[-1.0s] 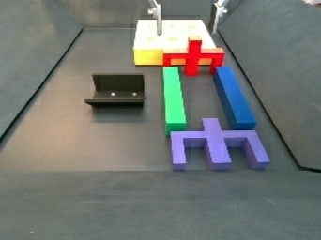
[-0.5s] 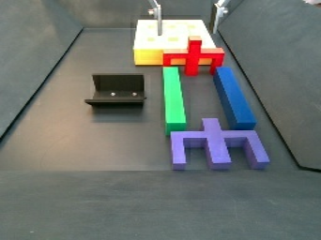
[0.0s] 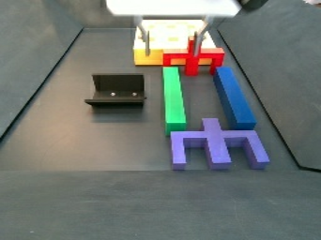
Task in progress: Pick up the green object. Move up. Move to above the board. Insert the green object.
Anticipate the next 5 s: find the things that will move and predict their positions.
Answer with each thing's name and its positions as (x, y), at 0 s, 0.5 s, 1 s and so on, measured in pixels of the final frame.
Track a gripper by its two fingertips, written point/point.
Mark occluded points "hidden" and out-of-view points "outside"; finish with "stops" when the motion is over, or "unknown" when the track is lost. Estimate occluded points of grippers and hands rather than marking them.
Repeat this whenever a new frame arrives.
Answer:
green rectangular bar: (174, 100) (174, 100) (174, 100) (174, 100) (176, 100) (179, 102) (182, 97) (188, 63) (194, 27) hidden hidden
gripper: (149, 51)/(193, 51) (149, 77)/(188, 77) (154, 94)/(189, 95) (164, 94)/(180, 95) (167, 92)/(183, 93) (168, 96)/(184, 96) (170, 97)/(186, 97) (170, 71)/(188, 71) outside outside outside

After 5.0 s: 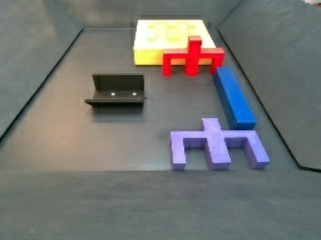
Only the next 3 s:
green rectangular bar: hidden hidden hidden (181, 4) (183, 12) (185, 20) (187, 28)
gripper: outside outside outside outside (175, 11)/(188, 12) (178, 23)/(190, 23) (179, 24)/(190, 24)

